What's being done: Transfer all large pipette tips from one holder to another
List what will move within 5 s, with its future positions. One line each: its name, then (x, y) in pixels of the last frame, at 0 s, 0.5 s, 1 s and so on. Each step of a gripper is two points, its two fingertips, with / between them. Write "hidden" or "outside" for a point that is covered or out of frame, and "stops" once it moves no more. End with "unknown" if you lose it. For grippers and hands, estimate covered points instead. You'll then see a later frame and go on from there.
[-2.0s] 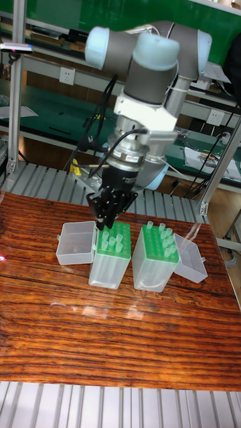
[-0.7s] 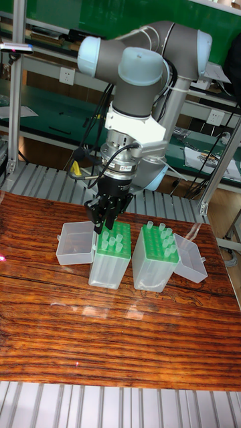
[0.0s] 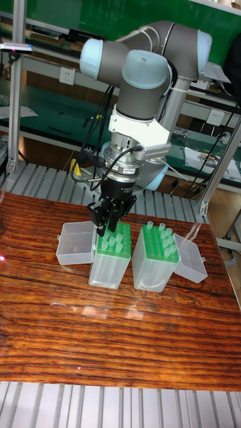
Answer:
translucent large pipette tip: (102, 251) (102, 251) (102, 251) (102, 251) (102, 251) (102, 250) (102, 249) (102, 246) (102, 238) (106, 227) (109, 217)
black two-finger gripper: (101, 235)/(112, 231) (100, 237)/(112, 232) (100, 238)/(111, 234) (100, 239)/(112, 235) (102, 239)/(112, 236) (103, 238)/(112, 235) (105, 237)/(111, 235) (105, 233)/(112, 231) (107, 225)/(113, 223) (111, 213)/(117, 212) (116, 201)/(122, 200)

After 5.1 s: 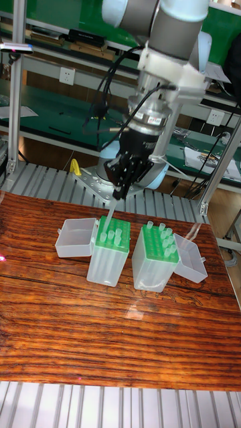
translucent large pipette tip: (110, 215) (112, 206) (115, 199) (129, 198) (143, 197) (153, 198) (159, 204) (165, 210) stops
translucent large pipette tip: (113, 249) (112, 246) (110, 255) stops
black two-finger gripper: (117, 199)/(123, 198) (119, 189)/(125, 188) (122, 183)/(128, 182) (135, 181)/(141, 180) (149, 179)/(155, 179) (158, 180)/(164, 179) (164, 186)/(170, 186) (170, 192)/(176, 192) stops

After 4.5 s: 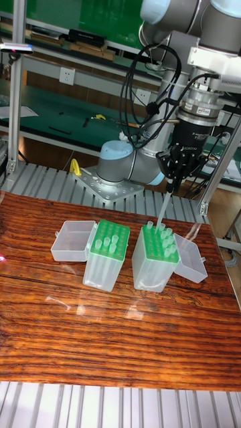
translucent large pipette tip: (164, 209) (164, 209) (164, 210) (164, 210) (164, 210) (163, 210) (163, 211) (162, 214) (161, 216) (158, 223) (151, 245)
black two-finger gripper: (169, 192)/(175, 192) (169, 192)/(175, 192) (170, 193)/(176, 193) (170, 193)/(176, 193) (169, 193)/(175, 193) (169, 193)/(175, 193) (168, 194)/(174, 194) (167, 196)/(173, 197) (166, 199)/(173, 199) (166, 201)/(174, 201) (165, 203)/(175, 203)

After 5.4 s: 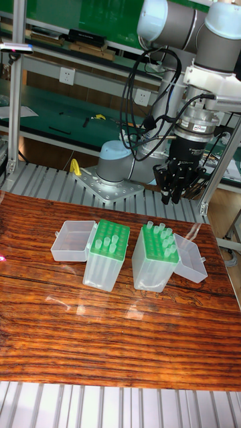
black two-finger gripper: (165, 203)/(175, 203) (152, 209)/(161, 208) (126, 221)/(136, 221) (109, 227)/(120, 227) (101, 233)/(113, 233) (104, 235)/(115, 235) (112, 235)/(124, 236) (112, 236)/(124, 237) (111, 236)/(123, 237) (110, 236)/(121, 236) (108, 235)/(119, 236)

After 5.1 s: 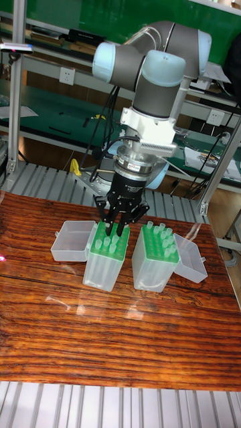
translucent large pipette tip: (110, 255) (110, 255) (110, 255) (110, 255) (110, 255) (110, 255) (110, 254) (111, 253) (112, 252) (112, 250) (114, 245)
black two-finger gripper: (108, 235)/(119, 236) (109, 236)/(120, 237) (109, 236)/(120, 237) (110, 237)/(121, 238) (110, 238)/(121, 239) (111, 240)/(120, 241) (111, 240)/(120, 242) (113, 239)/(120, 240) (114, 238)/(121, 239) (115, 236)/(121, 237) (116, 230)/(123, 232)

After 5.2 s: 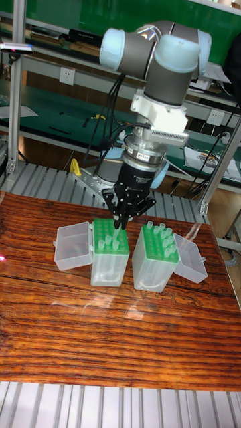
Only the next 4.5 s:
translucent large pipette tip: (114, 243) (119, 234) (124, 225) (129, 217) (137, 207) (146, 202) (157, 197) (164, 208) (169, 215) (168, 214)
green-topped tip holder with clear lid: (96, 250) (98, 250) (101, 249) (103, 249) (105, 249) stops
black two-finger gripper: (117, 228)/(123, 229) (122, 219)/(129, 220) (128, 210)/(134, 211) (133, 200)/(139, 202) (140, 190)/(147, 191) (150, 184)/(156, 185) (159, 179)/(165, 180) (166, 188)/(173, 189) (172, 195)/(179, 196) (172, 195)/(179, 196)

